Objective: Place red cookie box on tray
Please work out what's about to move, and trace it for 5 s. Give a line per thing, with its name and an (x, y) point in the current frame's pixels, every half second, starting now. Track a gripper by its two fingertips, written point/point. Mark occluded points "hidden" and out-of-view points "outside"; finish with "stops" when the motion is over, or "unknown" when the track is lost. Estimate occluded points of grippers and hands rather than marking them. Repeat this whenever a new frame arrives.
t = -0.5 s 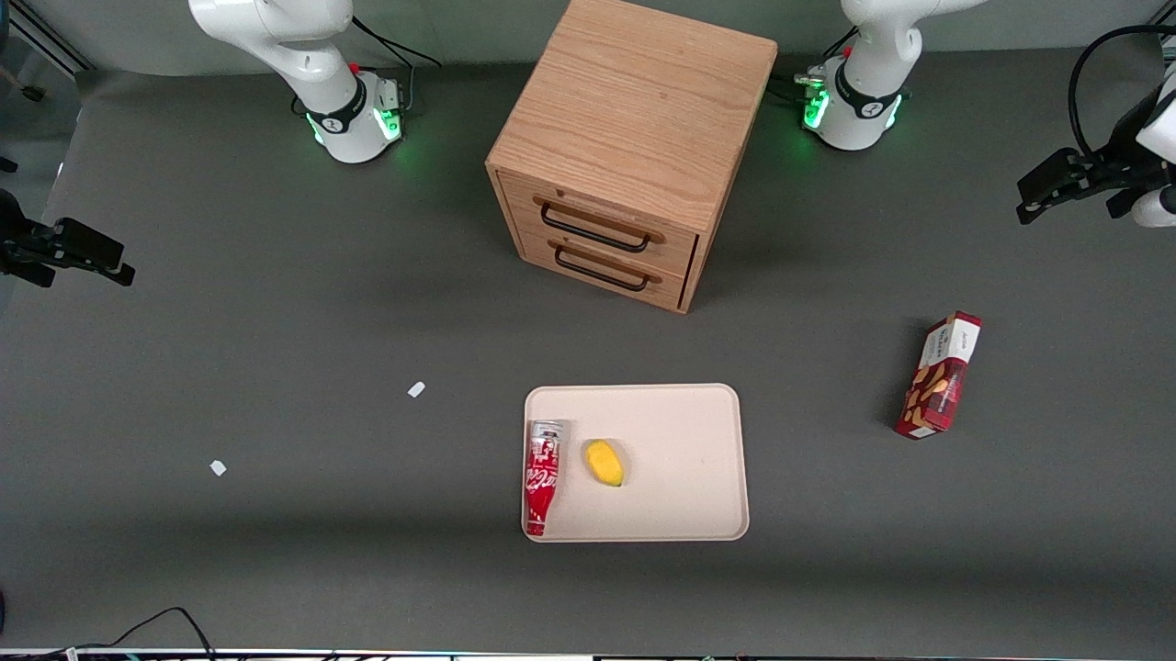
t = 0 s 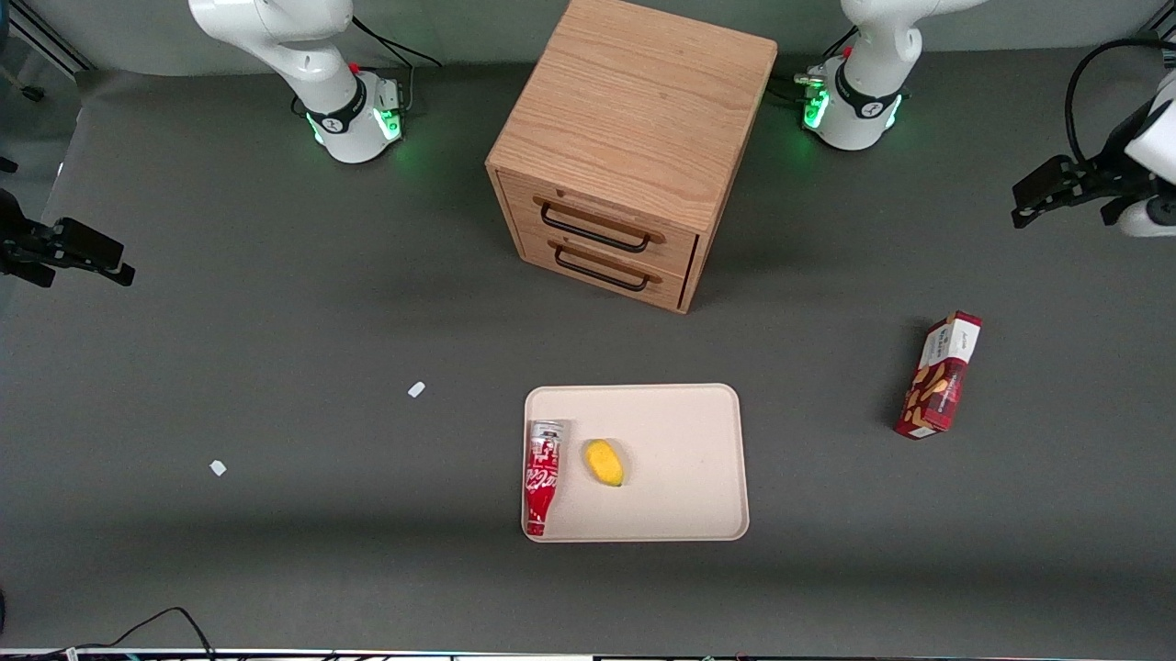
red cookie box: (939, 375) (939, 375) (939, 375) (939, 375) (938, 373) (941, 372) (962, 369) (938, 363) (841, 378) (760, 427) (735, 445)
gripper: (1017, 223)/(1099, 220) (977, 296)/(1045, 310) (929, 349)/(987, 364) (913, 363)/(966, 376) (926, 369)/(944, 374) (937, 372)/(944, 373) (965, 372)/(971, 374) (962, 358)/(970, 359) (825, 380)/(832, 379) (750, 431)/(757, 430) (725, 449)/(731, 449)

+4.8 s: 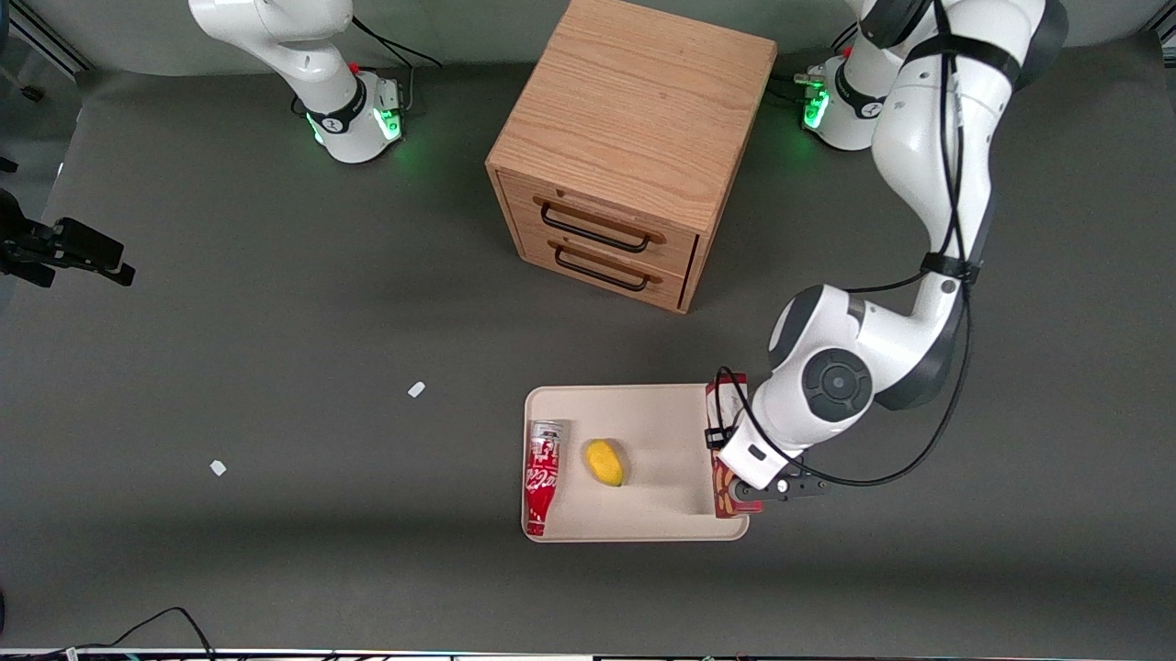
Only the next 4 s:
gripper: (730, 446)/(736, 446) (726, 451)/(732, 450) (718, 455)/(742, 453) (701, 459)/(754, 452) (704, 468)/(758, 460) (793, 436)/(856, 428) (939, 341)/(1009, 340) (1013, 247)/(1090, 249) unknown

